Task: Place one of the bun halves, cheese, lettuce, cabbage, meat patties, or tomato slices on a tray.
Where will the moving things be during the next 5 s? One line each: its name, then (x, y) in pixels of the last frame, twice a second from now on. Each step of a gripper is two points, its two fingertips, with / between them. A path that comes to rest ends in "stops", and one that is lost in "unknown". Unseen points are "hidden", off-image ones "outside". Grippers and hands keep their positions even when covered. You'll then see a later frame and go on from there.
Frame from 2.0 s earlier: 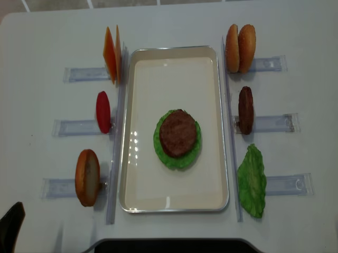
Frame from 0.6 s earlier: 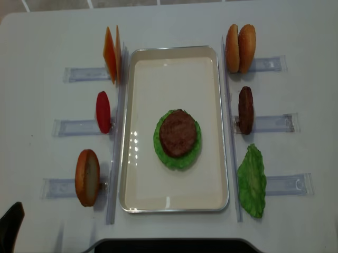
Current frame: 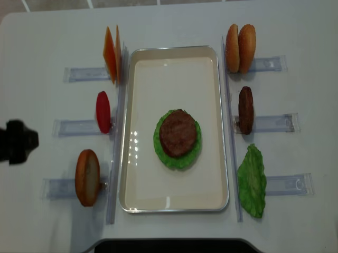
orange cheese slice: (118, 55) (118, 55) (118, 55) (118, 55) (118, 55) (118, 55) (118, 55) (119, 55) (119, 62) (118, 73) (118, 84)
black robot gripper: (37, 136)/(25, 158) (59, 44)/(30, 49) (81, 23)/(54, 28) (109, 20)/(82, 27) (124, 30)/(99, 36) (130, 29)/(106, 36) (133, 33)/(110, 41) (128, 42)/(117, 46) (122, 53)/(119, 55) (119, 65)/(116, 68) (116, 77)/(114, 81)

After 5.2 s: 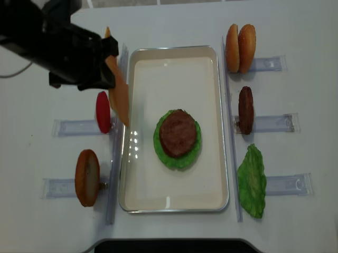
orange cheese slice: (117, 90) (149, 93) (170, 100) (176, 110) (176, 118) (175, 126) (174, 134) stops
black robot gripper: (115, 83)/(112, 87) (142, 81)/(141, 87) (163, 87)/(162, 94) (169, 96)/(168, 104) (169, 102)/(164, 110) (169, 108)/(159, 116) (169, 113)/(154, 122) (146, 86)/(127, 94) (105, 42)/(81, 46) (51, 61)/(32, 68) (32, 121)/(24, 140)

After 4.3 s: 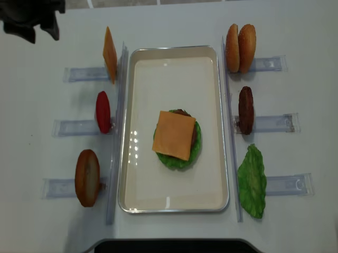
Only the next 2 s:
black robot gripper: (58, 40)/(34, 43) (39, 99)/(27, 114) (24, 149)/(20, 176) (18, 170)/(15, 207) (13, 191)/(11, 238)

